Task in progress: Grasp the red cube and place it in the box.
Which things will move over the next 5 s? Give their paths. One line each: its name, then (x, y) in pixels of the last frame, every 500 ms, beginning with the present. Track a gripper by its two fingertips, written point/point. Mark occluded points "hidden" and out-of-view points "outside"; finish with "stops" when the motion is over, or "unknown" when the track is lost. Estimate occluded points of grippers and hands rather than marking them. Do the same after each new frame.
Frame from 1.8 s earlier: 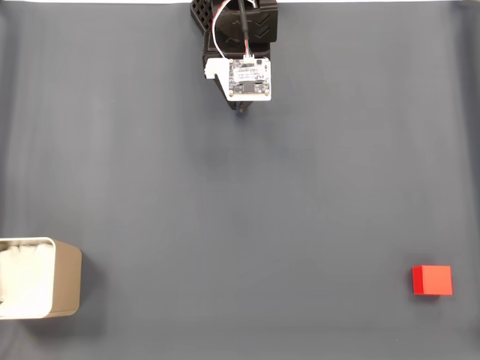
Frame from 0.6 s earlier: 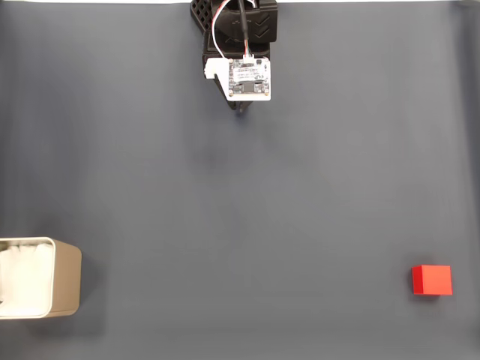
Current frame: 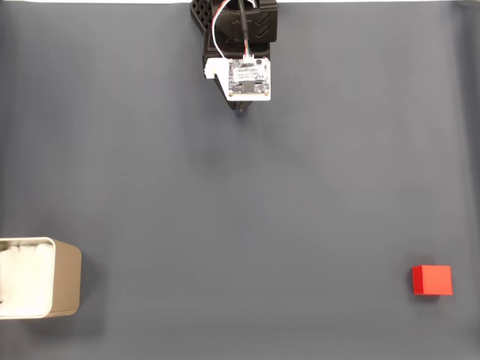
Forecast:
black robot gripper: (235, 110)/(241, 112) (232, 130)/(240, 131) (233, 128)/(242, 130) (233, 141)/(244, 142) (266, 146)/(276, 146) (298, 152)/(308, 150) (330, 163)/(346, 156) (362, 176)/(387, 163) (384, 191)/(415, 173) (391, 210)/(424, 188) (397, 228)/(434, 203)

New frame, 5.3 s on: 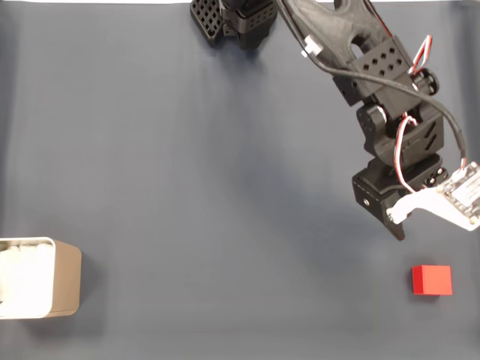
red cube: (432, 280) (432, 280) (432, 280) (433, 280) (433, 280) (436, 281) (438, 281) (443, 279) (448, 277) (453, 274) (456, 273)
black robot gripper: (401, 239)/(439, 212) (407, 255)/(445, 227) (413, 270)/(451, 242) (415, 276)/(454, 248) (418, 282)/(456, 254) (422, 288)/(461, 260) (425, 291)/(461, 263) (429, 287)/(458, 265) (434, 285)/(461, 264) (438, 283)/(463, 264) (440, 282)/(464, 263)

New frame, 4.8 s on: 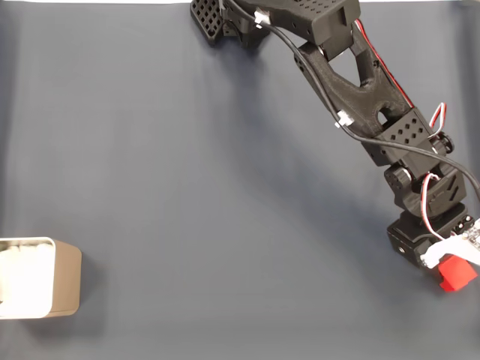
red cube: (456, 273) (455, 272) (454, 269) (436, 269) (412, 270) (349, 277) (272, 281) (208, 282) (147, 283) (86, 283) (46, 285)
black robot gripper: (441, 282)/(464, 263) (439, 281)/(463, 262) (437, 278)/(462, 259) (416, 279)/(447, 259) (391, 279)/(428, 259) (326, 282)/(369, 269) (250, 282)/(295, 281) (187, 280)/(231, 287) (127, 277)/(169, 291) (68, 275)/(108, 295) (29, 274)/(67, 300)

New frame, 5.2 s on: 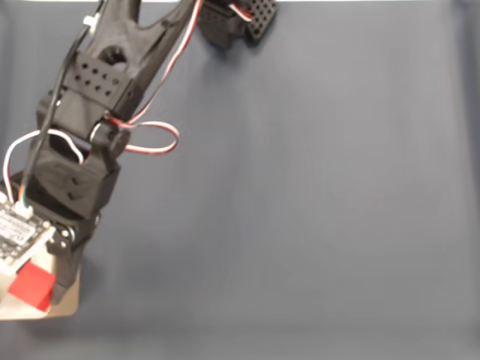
red cube: (31, 286) (17, 283) (0, 269) (0, 269) (3, 269) (19, 273) (31, 275) stops
black robot gripper: (15, 274)/(53, 302) (3, 270)/(37, 299) (0, 256)/(15, 286) (0, 256)/(15, 286) (0, 255)/(20, 286) (0, 255)/(55, 290) (11, 257)/(88, 293) (64, 265)/(113, 287) (118, 272)/(138, 282) (159, 227)/(171, 232) (197, 168)/(206, 172)

